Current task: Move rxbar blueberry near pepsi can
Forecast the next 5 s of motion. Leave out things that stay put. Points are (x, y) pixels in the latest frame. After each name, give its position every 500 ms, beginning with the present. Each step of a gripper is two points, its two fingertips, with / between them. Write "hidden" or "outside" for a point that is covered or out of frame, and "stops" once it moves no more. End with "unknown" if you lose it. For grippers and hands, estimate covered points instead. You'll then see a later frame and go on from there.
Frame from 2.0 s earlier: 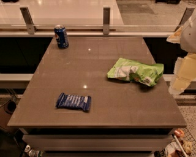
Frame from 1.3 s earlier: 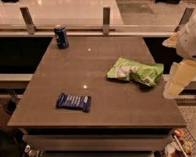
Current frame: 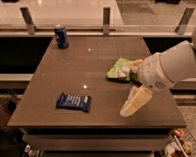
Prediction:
blue RXBAR blueberry bar: (74, 102) (74, 102) (74, 102) (74, 102) (74, 102) (74, 102) (74, 102) (74, 102) (73, 103) (72, 106) (70, 110)
robot gripper: (123, 114)/(126, 64) (112, 116)/(115, 67) (106, 115)/(110, 68) (100, 117)/(106, 70) (94, 119)/(101, 74) (86, 122)/(94, 77) (79, 124)/(87, 80) (73, 126)/(81, 84) (70, 122)/(75, 91) (68, 119)/(72, 97) (67, 116)/(70, 102)

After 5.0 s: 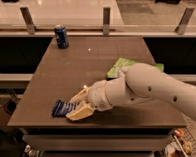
blue RXBAR blueberry bar: (70, 110) (74, 102) (78, 95) (87, 76) (94, 56) (95, 46) (97, 36) (89, 35) (86, 37) (82, 42) (80, 45)
robot gripper: (67, 116)/(70, 102) (71, 108)/(74, 95) (75, 101)/(78, 88) (84, 81)/(89, 70) (92, 60)/(97, 50) (93, 49)/(97, 41) (95, 38)/(98, 32) (87, 38)/(91, 31) (85, 39)/(89, 33) (80, 43)/(84, 37) (78, 46)/(82, 40)

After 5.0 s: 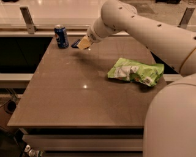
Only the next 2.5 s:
blue RXBAR blueberry bar: (80, 45) (77, 45) (75, 45) (76, 44) (79, 48) (83, 53)
robot gripper: (78, 46)/(82, 40) (75, 46)/(79, 41) (73, 47)/(77, 41) (74, 46)/(78, 41) (72, 49)/(79, 40) (69, 52)/(80, 39)

